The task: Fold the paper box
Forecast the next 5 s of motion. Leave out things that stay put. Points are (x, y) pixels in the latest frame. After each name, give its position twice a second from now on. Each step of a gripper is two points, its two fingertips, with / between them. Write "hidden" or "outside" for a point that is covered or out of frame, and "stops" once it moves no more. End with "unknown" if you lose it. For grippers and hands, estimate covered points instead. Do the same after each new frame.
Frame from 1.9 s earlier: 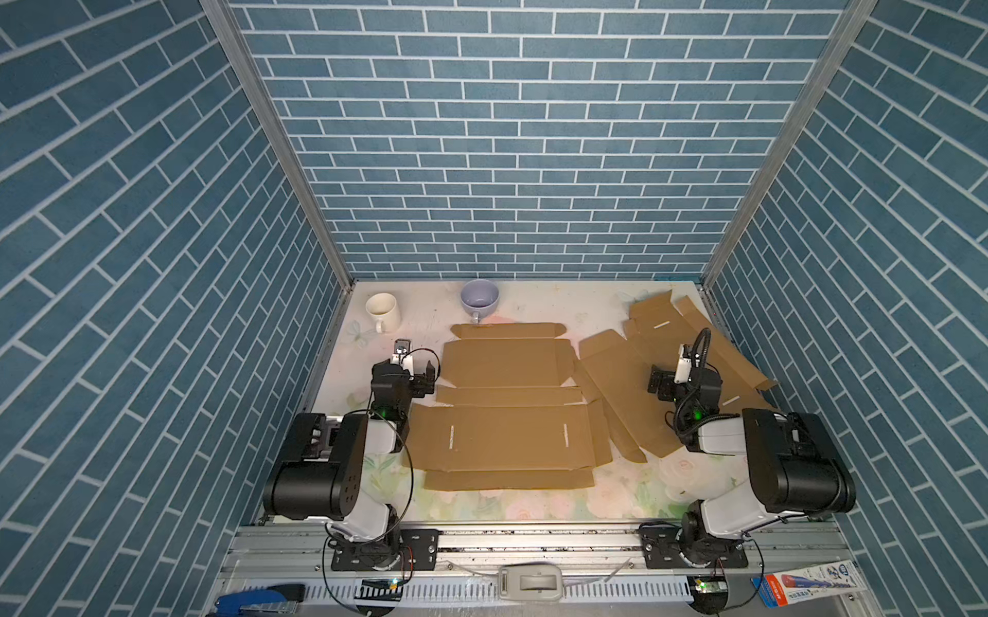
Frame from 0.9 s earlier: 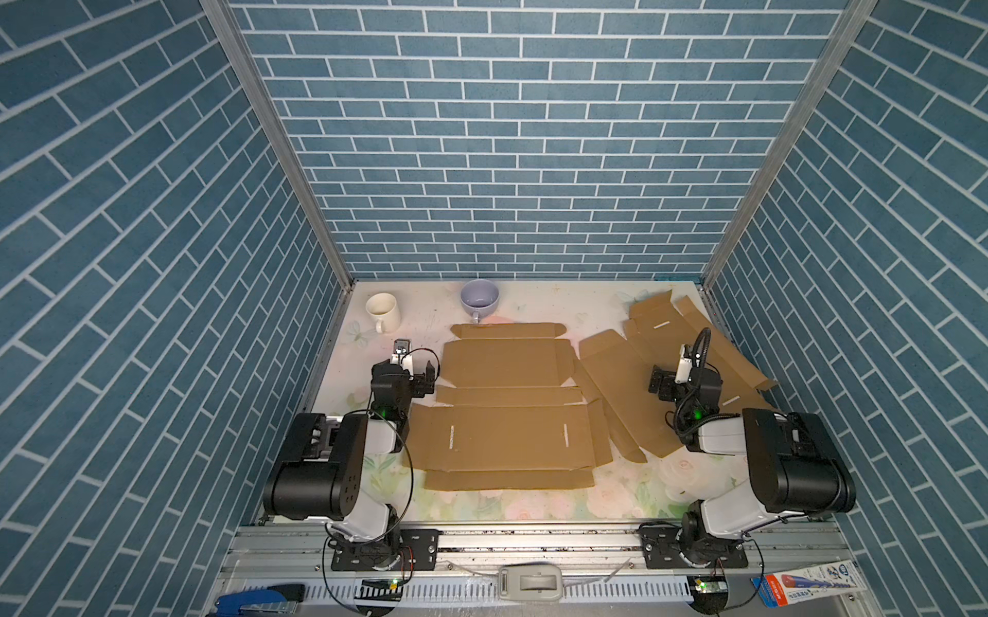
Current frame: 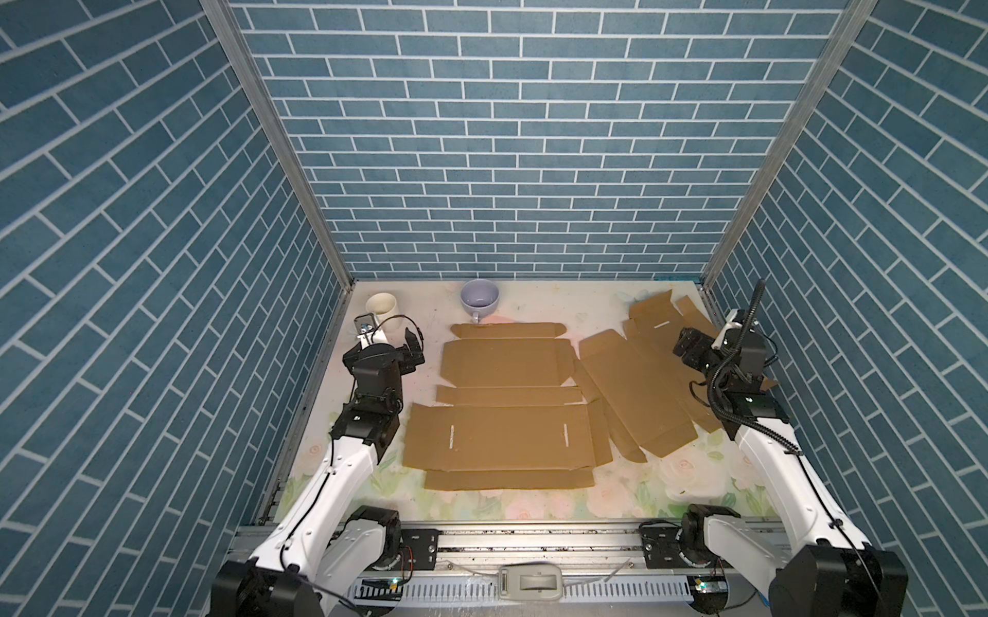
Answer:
brown cardboard box blank: (506, 409) (506, 409) (506, 409) (509, 411) (515, 417) (522, 423) (503, 395) (495, 397) (496, 404) (503, 402) (522, 396)
robot's left gripper: (365, 344)/(408, 331) (434, 359)/(468, 356) (504, 388)/(530, 391) (505, 385)/(530, 389) (479, 366)/(506, 369) (470, 358)/(498, 361) (471, 358)/(499, 363) (474, 372)/(500, 377) (467, 381)/(491, 381) (463, 405)/(480, 401) (470, 406)/(482, 402)
robot's right gripper: (683, 332)/(715, 349) (639, 380)/(663, 395) (607, 405)/(628, 413) (596, 429)/(607, 431) (612, 428)/(613, 428) (610, 397)/(610, 396) (564, 323)/(564, 322) (561, 320)/(579, 305) (580, 390)/(599, 393) (559, 400)/(575, 407) (561, 401)/(562, 402)

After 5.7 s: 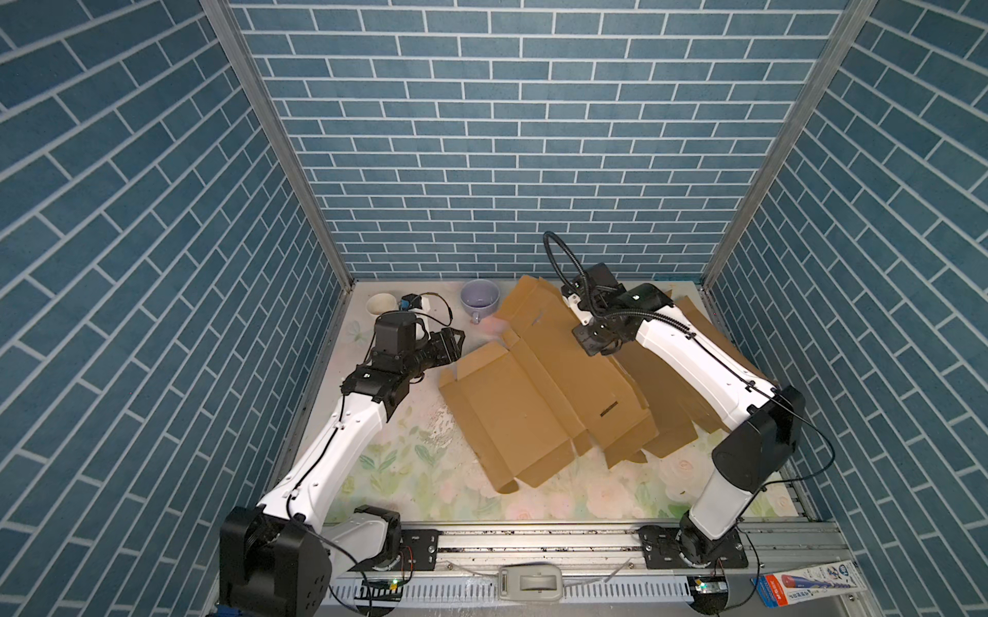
robot's left gripper: (442, 339)/(464, 334) (434, 340)/(454, 330) (438, 323)/(455, 310) (439, 321)/(457, 308) (444, 317)/(461, 304) (460, 320)/(476, 309) (465, 324)/(481, 314) (449, 314)/(471, 307) (479, 323)/(499, 318) (478, 325)/(498, 320) (430, 307)/(449, 303)
robot's right gripper: (590, 335)/(590, 334) (566, 325)/(566, 324) (559, 332)/(559, 331) (541, 324)/(541, 323) stops

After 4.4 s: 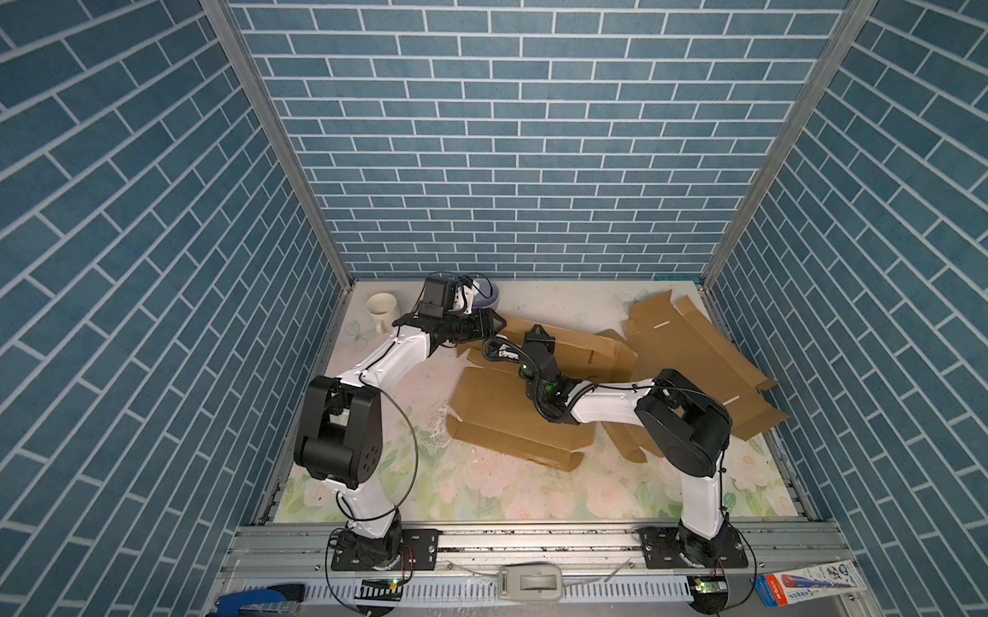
robot's left gripper: (484, 327)/(503, 323) (426, 302)/(446, 298) (446, 324)/(464, 324) (456, 332)/(471, 334) (461, 343)/(476, 346) (438, 321)/(458, 321) (423, 319)/(446, 317) (430, 328)/(449, 324) (455, 329)/(469, 329) (464, 344)/(479, 345) (470, 354)/(486, 355)

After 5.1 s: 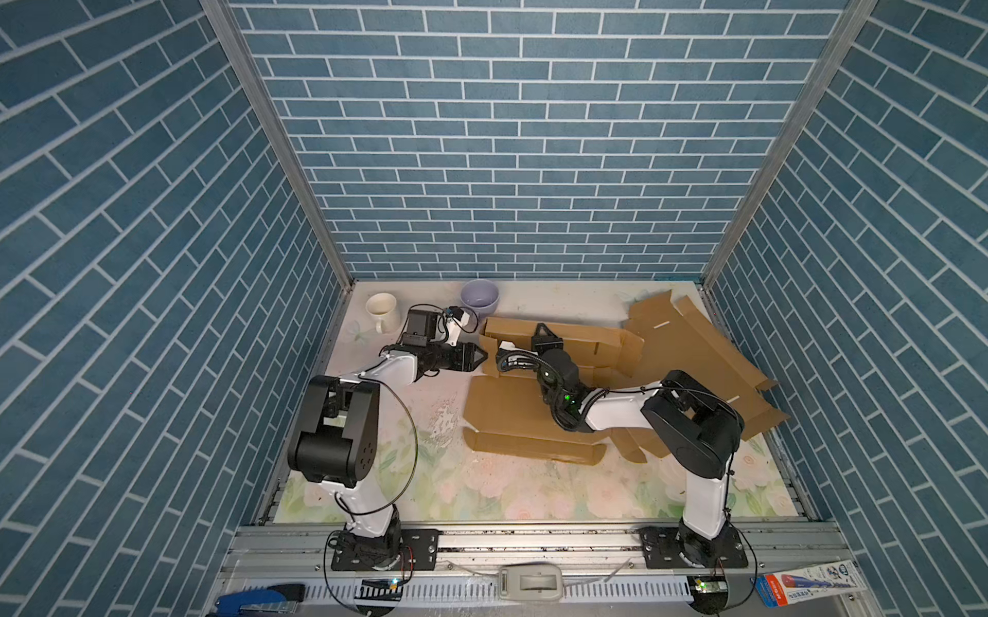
robot's left gripper: (471, 354)/(487, 356) (476, 351)/(491, 354) (484, 347)/(495, 350) (488, 343)/(493, 344) (488, 343)/(490, 344) (483, 346)/(485, 347) (474, 350)/(476, 351) stops
robot's right gripper: (540, 325)/(540, 325) (540, 328)/(540, 328) (540, 329)/(540, 329) (540, 330)/(540, 329) (540, 331)/(540, 329) (538, 352)/(545, 336) (568, 328)/(579, 324) (559, 339)/(571, 340) (570, 336)/(586, 340) (584, 320)/(607, 327) (569, 326)/(589, 334)

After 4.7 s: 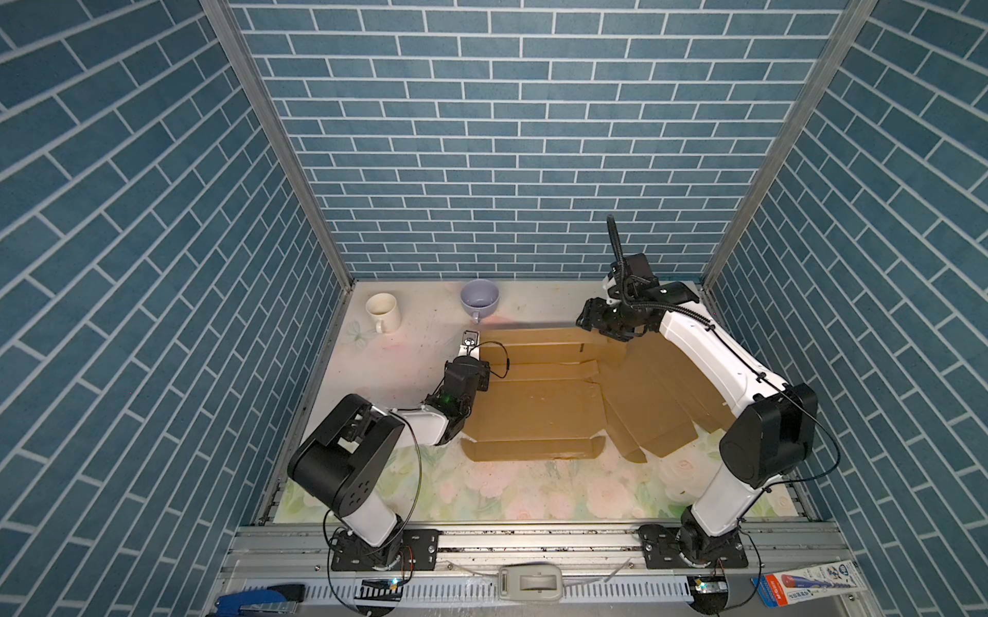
robot's right gripper: (578, 323)/(600, 330) (567, 328)/(583, 336) (590, 330)/(605, 340) (614, 370)/(616, 370) (603, 374)/(604, 374) (589, 367)/(590, 367) (579, 371)/(581, 372) (616, 352)/(631, 357) (606, 345)/(621, 345) (610, 349)/(611, 349) (600, 350)/(601, 350)

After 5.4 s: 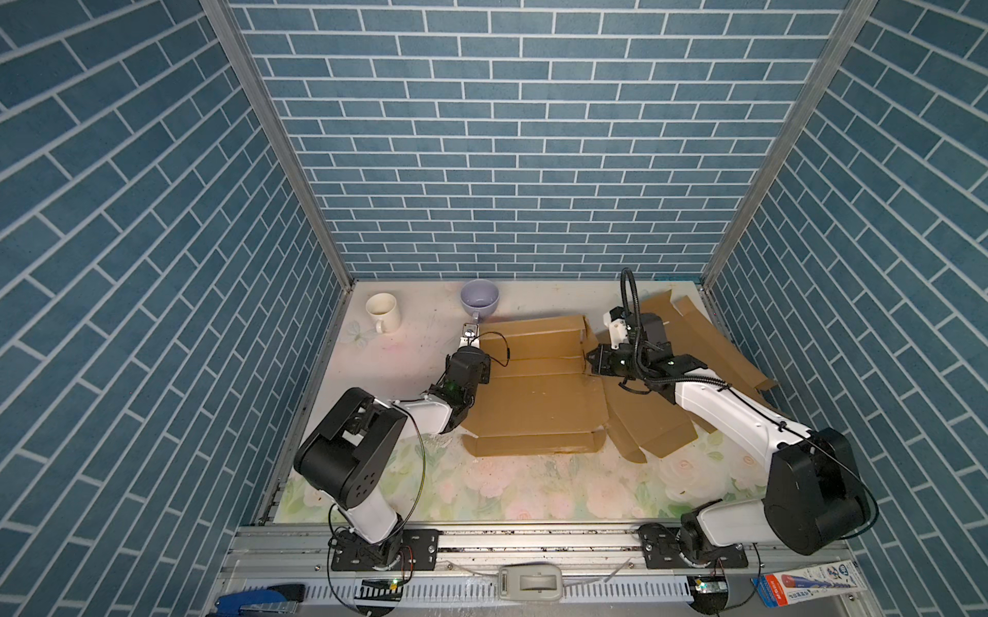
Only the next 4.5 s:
robot's right gripper: (587, 356)/(587, 356) (582, 359)/(593, 361) (609, 339)/(623, 343) (598, 344)/(614, 342) (587, 356)/(602, 350) (587, 360)/(604, 352) (576, 351)/(590, 345) (584, 341)/(585, 340) stops

